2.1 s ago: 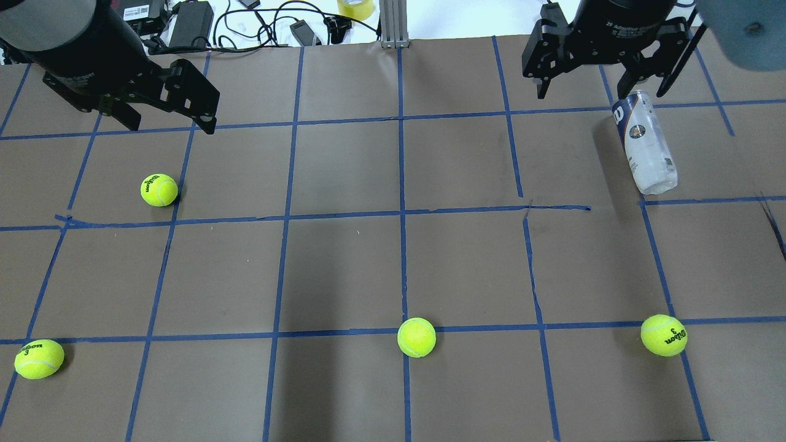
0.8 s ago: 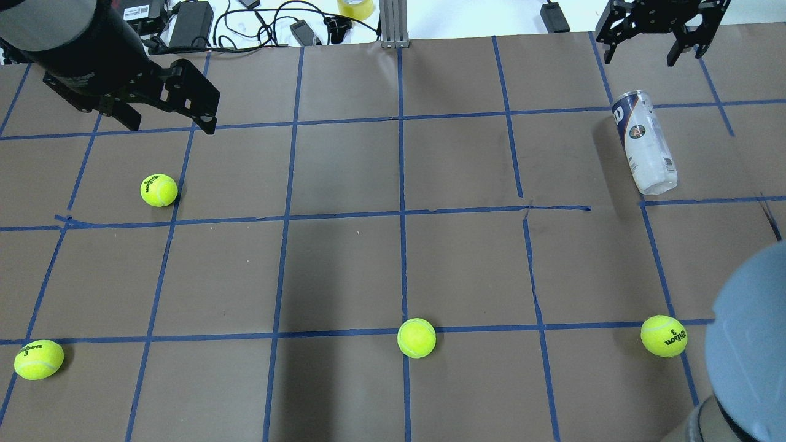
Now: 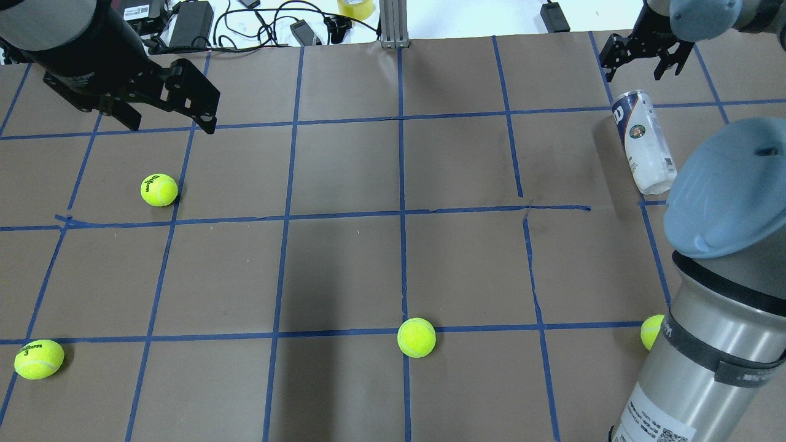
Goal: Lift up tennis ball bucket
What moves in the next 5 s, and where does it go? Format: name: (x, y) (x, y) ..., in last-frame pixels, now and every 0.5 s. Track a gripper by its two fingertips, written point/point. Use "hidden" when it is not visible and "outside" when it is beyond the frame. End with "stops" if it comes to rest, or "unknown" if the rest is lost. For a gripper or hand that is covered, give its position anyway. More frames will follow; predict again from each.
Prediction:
white and blue tennis ball can: (645, 142) (645, 142) (645, 142) (643, 137) (641, 130) (622, 122) (559, 111) (496, 101) (434, 110) (403, 132) (379, 157)
robot's right gripper: (612, 78)/(657, 76) (614, 100)/(656, 98) (611, 112)/(651, 109) (611, 110)/(651, 106) (611, 110)/(644, 106) (592, 80)/(626, 74) (518, 75)/(547, 58) (440, 95)/(454, 66) (382, 133)/(381, 100) (354, 165)/(350, 133) (335, 180)/(332, 147)

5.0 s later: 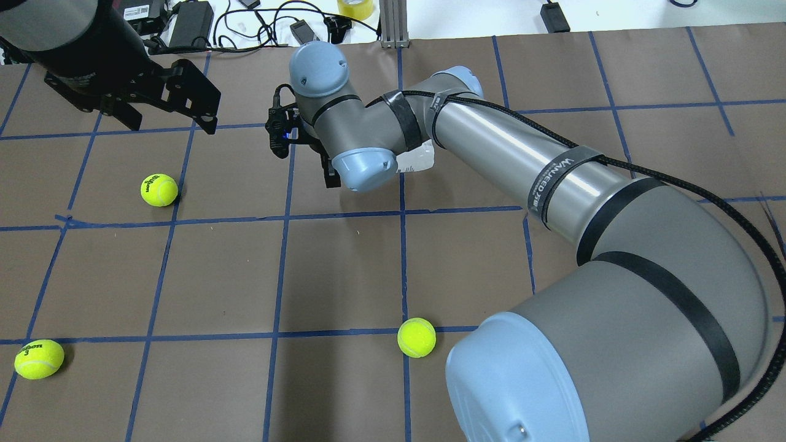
white and blue tennis ball can: (379, 157) (379, 163) (375, 176) (375, 190) stops
robot's left gripper: (142, 125)/(211, 127) (142, 125)/(210, 127) (141, 125)/(210, 127) (141, 125)/(210, 127) (141, 125)/(210, 127) (141, 125)/(209, 127) (140, 126)/(209, 127) (165, 130)/(229, 128) (237, 150)/(286, 141) (265, 154)/(298, 137) (299, 174)/(320, 155)
robot's right gripper: (335, 180)/(332, 147) (333, 183)/(332, 150) (330, 199)/(329, 166) (333, 213)/(332, 174) (336, 204)/(337, 165) (379, 165)/(390, 126) (450, 127)/(479, 90) (499, 95)/(555, 70) (535, 87)/(601, 77) (542, 87)/(611, 87) (547, 84)/(618, 90)

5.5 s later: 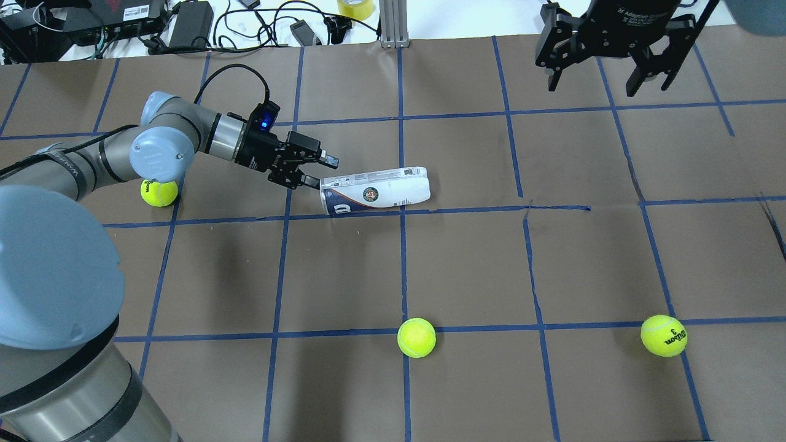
white and blue tennis ball can: (375, 192) (373, 189) (363, 170) (344, 141) (325, 115) (312, 115) (333, 120) stops
robot's left gripper: (323, 184)/(338, 164) (337, 186)/(344, 175) (338, 159)/(339, 157) (346, 105)/(348, 103) (325, 97)/(328, 97) (319, 104)/(322, 105) (341, 114)/(344, 115) (342, 120)/(346, 122) (324, 100)/(359, 119) (295, 68)/(346, 92) (242, 107)/(307, 122)

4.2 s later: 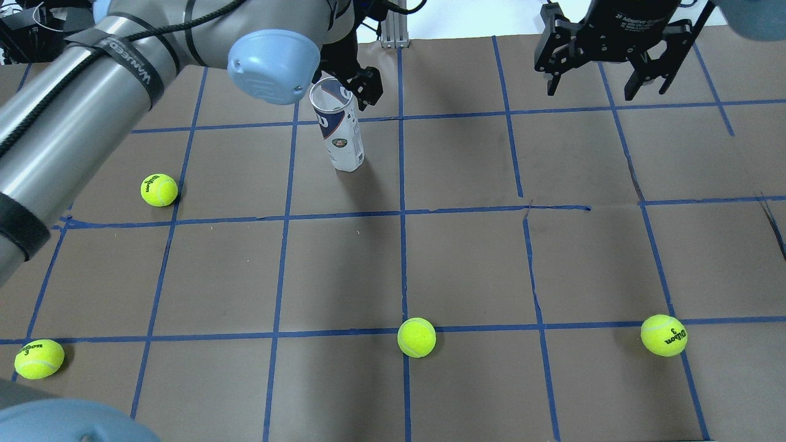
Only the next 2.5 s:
robot's left gripper: (318, 82)/(360, 105) (280, 78)/(335, 101) (219, 116)/(287, 124) (160, 112)/(229, 104) (153, 115)/(223, 106) (156, 121)/(225, 112)

